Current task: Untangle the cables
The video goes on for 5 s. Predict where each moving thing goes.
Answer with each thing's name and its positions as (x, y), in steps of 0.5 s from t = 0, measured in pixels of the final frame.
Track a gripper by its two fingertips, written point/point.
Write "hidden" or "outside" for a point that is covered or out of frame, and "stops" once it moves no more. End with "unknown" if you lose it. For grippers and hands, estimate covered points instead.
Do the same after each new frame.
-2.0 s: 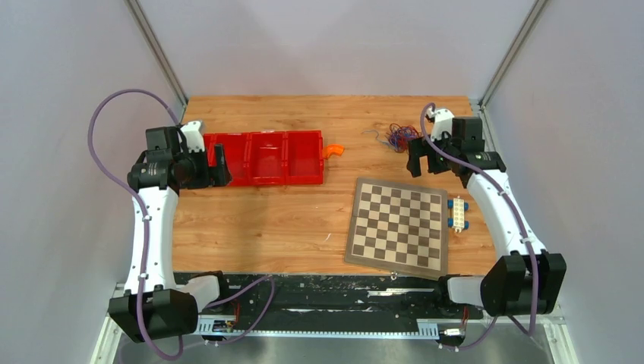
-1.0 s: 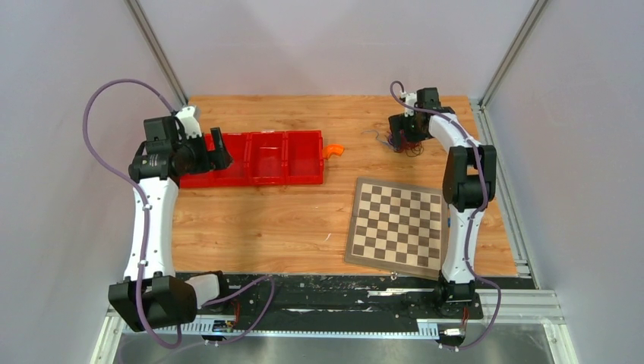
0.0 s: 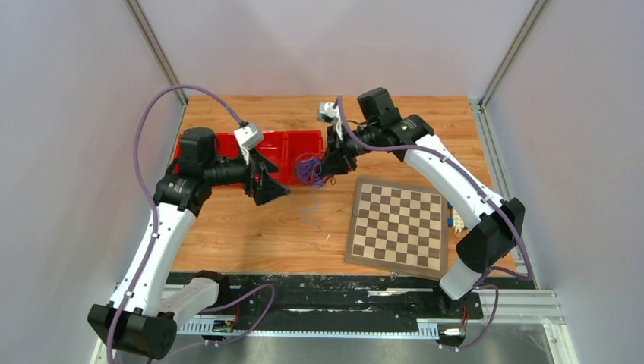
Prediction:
blue cable: (311, 175) (300, 191) (272, 183) (285, 189) (296, 187) (281, 187) (264, 175) (266, 167) (338, 171) (344, 166) (343, 165)
black cable: (313, 172) (300, 194) (275, 187) (285, 197) (295, 203) (300, 222) stops
bright red cable: (314, 171) (301, 193) (279, 191) (287, 198) (295, 202) (273, 203) (261, 186) (269, 181) (338, 175) (347, 166) (348, 165)
dark red cable: (316, 172) (305, 193) (292, 184) (290, 197) (297, 200) (302, 195) (314, 170) (326, 146) (402, 153) stops
purple cable: (310, 171) (299, 187) (270, 178) (284, 186) (295, 184) (280, 184) (267, 165) (271, 168) (343, 169) (349, 167) (348, 167)
robot's left gripper: (278, 169)/(290, 189) (290, 189)/(290, 189) (260, 179)/(260, 179) (276, 185)/(276, 185) (291, 188)/(291, 188) (274, 187)/(274, 187) (252, 168)/(252, 168) (247, 164)/(247, 164) (247, 180)/(248, 181) (270, 185)/(285, 198) (329, 141)/(346, 152)
robot's right gripper: (318, 173)/(318, 170) (315, 188)/(315, 185) (348, 177)/(348, 176) (326, 186)/(333, 165) (302, 178)/(303, 177) (327, 179)/(328, 178) (352, 161)/(353, 160) (378, 128)/(379, 128) (452, 127)/(453, 127) (427, 151)/(428, 151) (427, 147)/(428, 147)

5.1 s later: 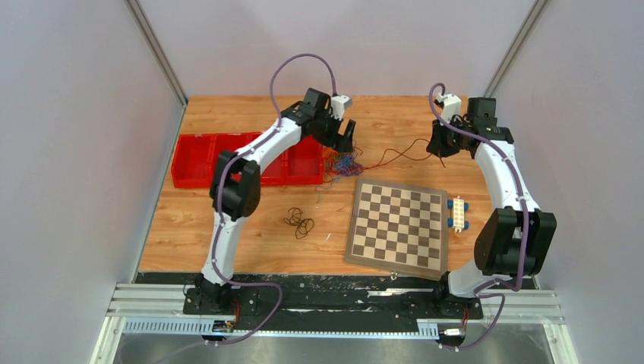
blue cable: (343, 166) (343, 169) (334, 148) (259, 127) (211, 122) (181, 122) (181, 143) (214, 184) (239, 212) stops
bright red cable: (348, 166) (348, 169) (357, 156) (372, 145) (362, 156) (356, 161) (353, 166) (354, 166) (353, 166) (347, 167) (345, 166)
dark red cable: (401, 156) (401, 157) (412, 159) (420, 153) (415, 150) (413, 153) (411, 156) (407, 157) (407, 158) (415, 158) (415, 158)
purple cable: (348, 167) (348, 170) (358, 154) (381, 143) (370, 141) (367, 154) (364, 166) stops
robot's left gripper: (335, 143)/(353, 152) (348, 161)/(353, 163) (346, 118)/(346, 118) (257, 103)/(257, 103) (203, 101)/(203, 101) (152, 97)/(152, 97) (173, 130)/(173, 130) (228, 186)/(228, 186) (238, 197)/(239, 197) stops
robot's right gripper: (427, 149)/(428, 149) (431, 151)/(432, 150) (452, 159)/(453, 159) (456, 160)/(457, 160) (457, 154)/(458, 154) (463, 152)/(463, 151) (448, 154)/(467, 145) (395, 141)/(414, 126) (319, 149)/(331, 131) (302, 167)/(309, 144) (304, 151)/(305, 150)

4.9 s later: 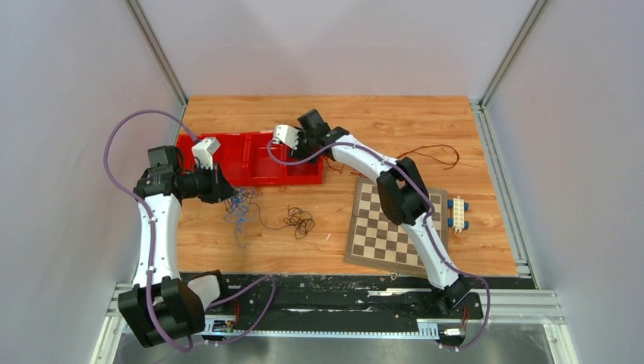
blue cable: (240, 208) (240, 208) (239, 215) (238, 223) stops
bright red cable: (345, 166) (343, 165) (327, 122) (309, 79) (314, 103) (320, 127) (324, 159) (322, 151) (314, 120) (299, 88) (279, 68)
dark red cable: (415, 158) (415, 158) (394, 157) (370, 157) (370, 169) (370, 181) stops
purple cable: (363, 169) (363, 169) (348, 166) (331, 164) (337, 184) (343, 203) (335, 205) (332, 203) (332, 203) (334, 202) (337, 195)
robot's left gripper: (238, 193)/(238, 193) (238, 193)/(238, 193) (238, 195)/(240, 195) (228, 194)/(249, 200) (250, 140)/(267, 157) (295, 109)/(308, 134) (312, 113)/(319, 132) (314, 117)/(314, 117) (308, 84)/(308, 84) (277, 23)/(277, 23) outside
robot's right gripper: (305, 157)/(308, 145) (306, 143)/(306, 142) (303, 67)/(303, 66) (312, 34)/(313, 33) (330, 22)/(331, 21) (323, 79)/(323, 77) (320, 126)/(320, 125) (330, 147)/(341, 113) (330, 183)/(339, 165) (329, 201)/(335, 194) (330, 201)/(336, 193)

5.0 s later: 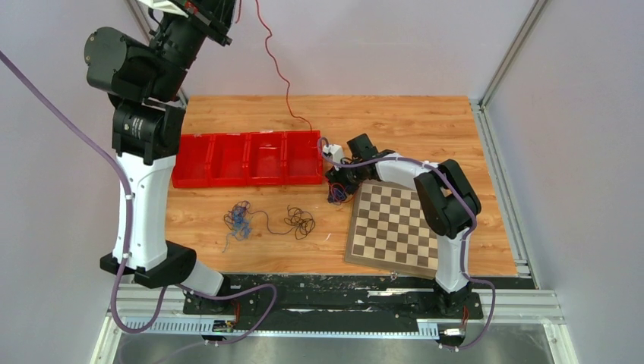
bright red cable: (279, 68) (240, 55) (255, 46) (294, 59) (283, 62) (289, 78) (294, 111) (299, 143) (303, 165) stops
purple cable: (337, 195) (345, 216) (341, 222) stops
robot's left gripper: outside outside (238, 1)/(238, 1) (280, 9)/(280, 9) (268, 19)/(268, 19) (284, 60)/(284, 60) (299, 114)/(299, 114) (299, 148)/(299, 148) (296, 142)/(311, 149) (301, 146)/(317, 155) (292, 138)/(308, 143)
robot's right gripper: (330, 201)/(337, 193) (337, 198)/(344, 192) (339, 192)/(351, 180) (346, 167)/(359, 156) (343, 162)/(355, 153) (343, 165)/(356, 155) (346, 169)/(359, 161) (353, 172)/(367, 164) (359, 174)/(374, 165) (367, 170)/(383, 160) (367, 176)/(380, 167)

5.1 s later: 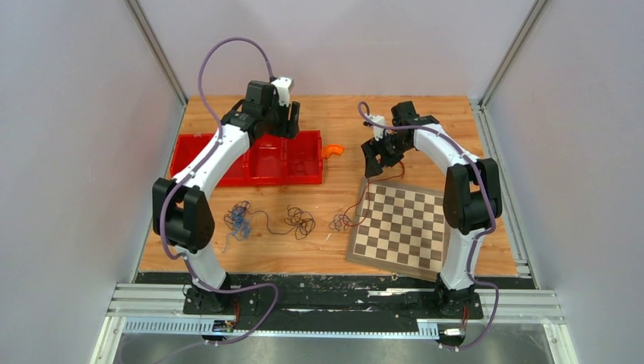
dark red cable: (370, 190) (370, 190) (370, 190) (370, 190) (370, 190) (370, 190) (368, 192) (365, 195) (339, 189) (334, 188) (326, 195)
purple cable: (341, 222) (341, 222) (341, 222) (341, 222) (341, 222) (341, 222) (339, 221) (337, 220) (307, 209) (307, 200) (310, 197)
robot's left gripper: (282, 127)/(299, 131) (285, 143)/(295, 145) (302, 148)/(302, 148) (306, 159)/(308, 160) (299, 120)/(317, 127) (330, 192)/(338, 203) (330, 217)/(336, 232) (335, 219)/(336, 221) (310, 208)/(310, 208) (301, 201)/(301, 201) (305, 198)/(305, 198)
robot's right gripper: (366, 176)/(380, 167) (366, 176)/(380, 167) (367, 175)/(380, 166) (367, 176)/(380, 167) (369, 176)/(381, 167) (368, 185)/(380, 181) (365, 196)/(377, 191) (367, 191)/(377, 186) (370, 186)/(377, 181) (361, 189)/(372, 166) (324, 211)/(322, 181)

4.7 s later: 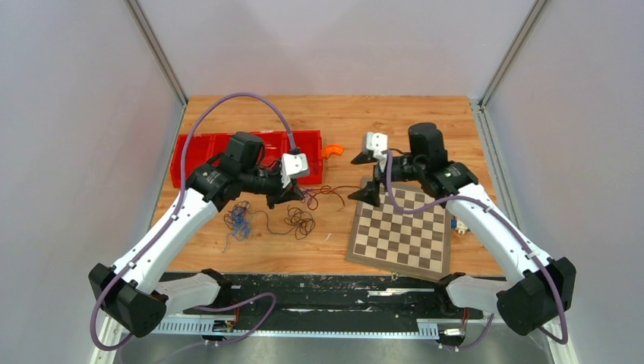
dark red cable: (329, 195) (332, 190) (366, 166) (400, 142) (392, 138) (381, 139) (362, 147) (336, 160) (327, 169) (324, 169) (323, 175)
purple cable: (309, 197) (305, 198) (272, 204) (239, 209) (248, 175) (261, 161) (272, 166) hidden hidden (272, 166) (272, 166)
robot's left gripper: (304, 198)/(304, 198) (304, 202)/(304, 202) (272, 237)/(272, 237) (235, 215)/(235, 215) (248, 158)/(248, 158) (255, 149)/(270, 152) (260, 121)/(278, 141) (329, 163)/(336, 184) (319, 174)/(319, 174) (316, 145)/(316, 145) (319, 154)/(319, 154)
robot's right gripper: (347, 197)/(350, 164) (322, 183)/(322, 182) (363, 147)/(364, 146) (427, 112)/(427, 112) (418, 101)/(419, 100) (398, 102)/(398, 101) (367, 108)/(368, 107) (328, 120)/(329, 119) (356, 137)/(356, 136) (341, 187)/(345, 166) (337, 141)/(349, 103)

